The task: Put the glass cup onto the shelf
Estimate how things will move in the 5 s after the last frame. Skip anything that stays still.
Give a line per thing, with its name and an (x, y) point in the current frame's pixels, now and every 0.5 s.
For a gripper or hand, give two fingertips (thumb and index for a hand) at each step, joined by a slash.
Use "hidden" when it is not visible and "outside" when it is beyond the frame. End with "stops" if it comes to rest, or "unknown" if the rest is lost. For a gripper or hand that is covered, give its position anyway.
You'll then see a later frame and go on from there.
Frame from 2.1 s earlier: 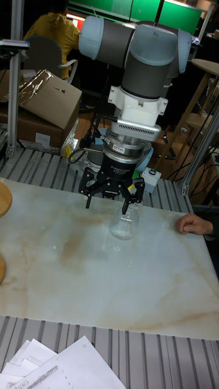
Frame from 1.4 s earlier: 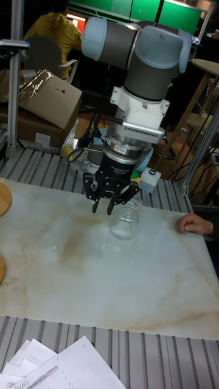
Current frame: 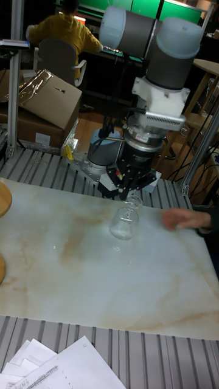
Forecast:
clear stemmed glass cup: (126, 220) (117, 237) (109, 253) (102, 266) (105, 263) (120, 251) (138, 236) (135, 231) (132, 226) (129, 221) (129, 220)
black two-finger gripper: (121, 200)/(124, 200) (124, 201)/(127, 202) (126, 203)/(129, 204) (129, 205)/(132, 205) (132, 207)/(135, 207) (131, 209)/(135, 209) (129, 210)/(135, 209) (126, 213)/(140, 209) (123, 216)/(146, 208) (121, 218)/(150, 208) (120, 217)/(149, 208)
hand on the left: (177, 228)/(167, 228) (169, 242)/(161, 242) (160, 256)/(154, 257) (152, 265)/(148, 268) (145, 257)/(143, 262) (147, 251)/(132, 254) (154, 246)/(119, 245) (151, 241)/(116, 238) (148, 236)/(114, 231) (145, 232)/(111, 226) (145, 231)/(111, 225)
hand on the right: outside outside outside (182, 264)/(174, 273) (139, 258)/(120, 271) (137, 252)/(112, 259) (155, 248)/(131, 244) (148, 251)/(128, 252) (142, 255)/(126, 259) (137, 258)/(124, 264) (137, 258)/(124, 264)

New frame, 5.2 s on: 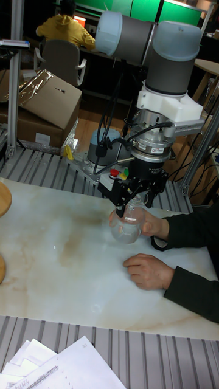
clear stemmed glass cup: (129, 220) (128, 221) (128, 223) (127, 224) (126, 225) (125, 226) (126, 225) (122, 226) (112, 229) (104, 234) (100, 241)
black two-finger gripper: (120, 217)/(149, 207) (119, 216)/(148, 207) (119, 216)/(147, 207) (119, 216)/(147, 207) (118, 215)/(145, 206) (119, 213)/(144, 205) (120, 212)/(145, 204) (116, 212)/(141, 204) (107, 214)/(132, 207) (100, 217)/(125, 211) (96, 223)/(122, 218)
hand on the left: (144, 230)/(111, 225) (144, 232)/(110, 227) (143, 234)/(109, 228) (142, 236)/(108, 230) (140, 237)/(107, 231) (139, 238)/(106, 232) (138, 238)/(106, 230) (140, 236)/(112, 231) (147, 234)/(125, 236) (156, 232)/(138, 247) (168, 233)/(146, 263)
hand on the right: (137, 258)/(124, 264) (137, 258)/(124, 264) (137, 258)/(124, 264) (136, 258)/(124, 265) (136, 258)/(124, 265) (136, 258)/(123, 265) (136, 258)/(123, 265) (140, 254)/(125, 259) (149, 244)/(129, 244) (159, 236)/(140, 231) (168, 231)/(155, 224)

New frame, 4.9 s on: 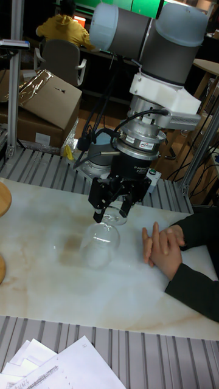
clear stemmed glass cup: (102, 240) (94, 246) (73, 249) (58, 249) (65, 247) (61, 247) (48, 247) (35, 248) (21, 247) (7, 245) (7, 241)
round wooden glass rack: (2, 231) (2, 231) (2, 231) (2, 231) (2, 231) (2, 231) (2, 231) (2, 231) (2, 231) (3, 231) (13, 229)
black two-finger gripper: (98, 222)/(123, 217) (90, 225)/(117, 221) (70, 227)/(97, 221) (54, 227)/(80, 219) (58, 229)/(84, 218) (52, 231)/(79, 218) (38, 231)/(66, 218) (24, 232)/(54, 218) (14, 230)/(37, 215) (4, 227)/(19, 212) (3, 223)/(19, 208)
hand on the left: (168, 231)/(146, 263) (171, 241)/(145, 264) (172, 246)/(145, 264) (171, 246)/(145, 264) (170, 246)/(145, 264) (161, 245)/(137, 258) (145, 244)/(125, 248) (130, 243)/(113, 238) (82, 240)/(70, 237) (25, 237)/(20, 239) (29, 237)/(24, 240)
hand on the right: (169, 231)/(156, 223) (164, 229)/(152, 227) (161, 228)/(149, 228) (160, 228)/(148, 228) (160, 228)/(147, 228) (156, 231)/(142, 232) (150, 236)/(135, 238) (144, 241)/(128, 244) (144, 243)/(131, 245) (145, 243)/(136, 246) (145, 244)/(138, 247)

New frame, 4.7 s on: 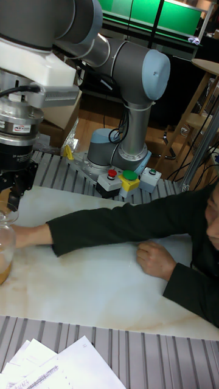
clear stemmed glass cup: (1, 244) (10, 238) (20, 231) (28, 226) (32, 225) (36, 224) (37, 222) (37, 220) (38, 218) (40, 217) (41, 217)
round wooden glass rack: (3, 231) (19, 227) (35, 224) (48, 221) stops
black two-finger gripper: (0, 226)/(12, 211) (5, 221)/(24, 206) (11, 216)/(36, 202) (16, 212)/(46, 199) (20, 210)/(50, 199) (23, 209)/(54, 198) (24, 207)/(55, 197) (25, 204)/(56, 196) (26, 203)/(57, 195) (27, 202)/(58, 195) (29, 202)/(60, 195)
hand on the left: (3, 236)/(0, 239) (46, 238)/(40, 241) (90, 240)/(81, 243) (127, 241)/(115, 246) (135, 241)/(126, 254) (142, 241)/(134, 261) stops

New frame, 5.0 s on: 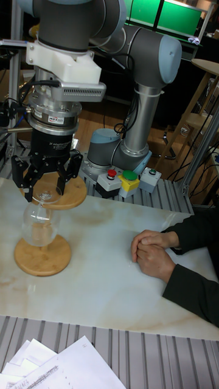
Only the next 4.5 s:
clear stemmed glass cup: (41, 217) (39, 217) (40, 217) (43, 218) (46, 218) (45, 219) (44, 221) (44, 222) stops
black two-finger gripper: (29, 202)/(60, 195) (27, 202)/(58, 195) (28, 202)/(59, 195) (30, 203)/(61, 195) (33, 203)/(63, 195) (33, 204)/(64, 195) (33, 204)/(64, 195) (33, 204)/(65, 194) (34, 200)/(64, 191) (37, 194)/(61, 188)

